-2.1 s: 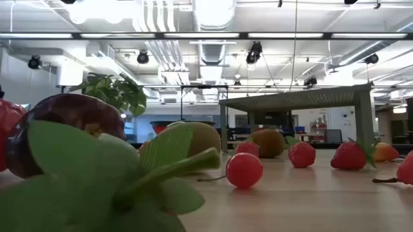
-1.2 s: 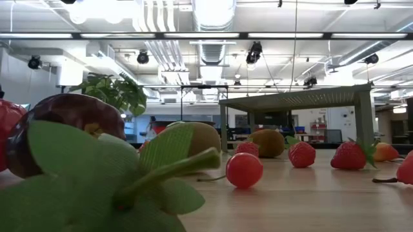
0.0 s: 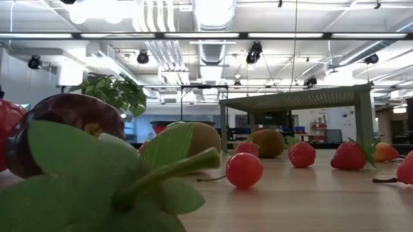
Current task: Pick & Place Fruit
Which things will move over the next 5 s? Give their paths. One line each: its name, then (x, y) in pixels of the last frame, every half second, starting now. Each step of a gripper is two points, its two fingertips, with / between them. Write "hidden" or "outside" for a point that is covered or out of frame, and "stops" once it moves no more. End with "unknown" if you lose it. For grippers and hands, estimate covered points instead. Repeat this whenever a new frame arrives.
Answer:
green apple: (179, 135) (179, 135) (179, 135) (179, 135) (179, 135) (180, 135) (181, 135) (194, 131) (219, 135) (250, 136) (263, 137)
robot's right gripper: outside (242, 18)/(248, 23) (217, 57)/(223, 61) (202, 92)/(209, 95) (203, 115)/(212, 117) (204, 125)/(212, 126) (208, 125)/(209, 126) (207, 122)/(208, 123) (205, 108)/(205, 108) (207, 111)/(207, 111) (207, 112)/(207, 112)

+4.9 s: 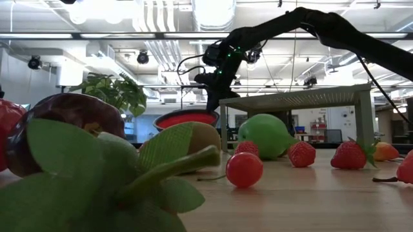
red collapsible bowl: (187, 130) (187, 130) (187, 130) (187, 130) (187, 130) (187, 130) (187, 130) (186, 130) (185, 126) (182, 121) (180, 116)
robot's right gripper: (207, 112)/(207, 112) (207, 112)/(207, 112) (207, 112)/(207, 112) (207, 112)/(207, 113) (207, 112)/(207, 113) (207, 113)/(207, 113) (208, 113)/(208, 113) (207, 113)/(207, 113) (205, 108)/(206, 108) (203, 99)/(204, 99) (200, 91)/(200, 91)

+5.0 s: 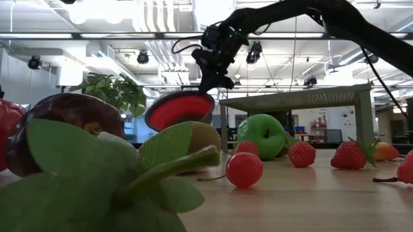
red collapsible bowl: (180, 116) (181, 98) (191, 76) (222, 47) (247, 40) (254, 56) (261, 72) (264, 78) stops
robot's right gripper: (200, 91)/(200, 91) (201, 71)/(201, 72) (213, 52)/(213, 52) (240, 25)/(240, 25) (263, 20)/(263, 20) (279, 49)/(279, 49) (281, 72)/(281, 72) (282, 78)/(286, 82) (274, 55)/(279, 61) (262, 3)/(264, 11) outside

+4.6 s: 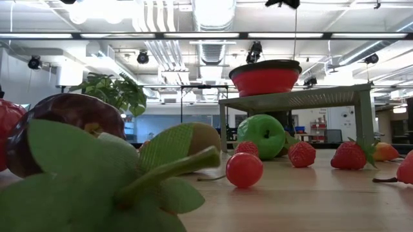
robot's right gripper: outside/(266, 5) outside (281, 9)/(281, 12) (294, 20)/(295, 26) (306, 44)/(310, 55) (266, 74)/(270, 77) (263, 100)/(264, 95) (268, 130)/(268, 118) (268, 133)/(269, 124) (264, 137)/(265, 132) (263, 137)/(263, 136)

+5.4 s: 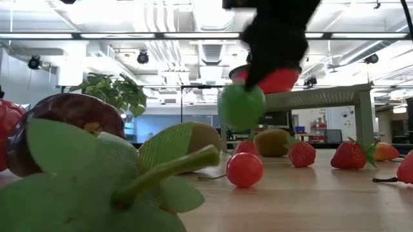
green apple: (241, 106) (241, 21) (258, 31) hidden hidden hidden hidden hidden hidden hidden hidden
robot's right gripper: (247, 85)/(247, 85) (249, 1)/(249, 1) (262, 17)/(262, 17) (261, 61)/(261, 61) (264, 76)/(265, 76) (262, 54)/(266, 57) (265, 9)/(268, 18) outside/(309, 3) (339, 27)/(337, 33) (348, 79)/(340, 87) (352, 135)/(337, 133)

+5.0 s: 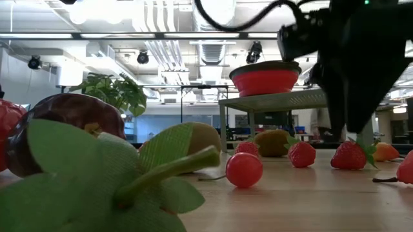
red strawberry: (351, 155) (351, 155) (348, 138) (284, 48) hidden hidden hidden hidden hidden hidden hidden
robot's right gripper: (352, 135)/(337, 133) (357, 174)/(341, 163) (351, 150)/(344, 148) (279, 49)/(279, 55) (275, 39)/(278, 43) (281, 62)/(285, 64) (277, 78)/(281, 79) (276, 73)/(283, 76) (266, 40)/(271, 46) (268, 8)/(269, 14) outside

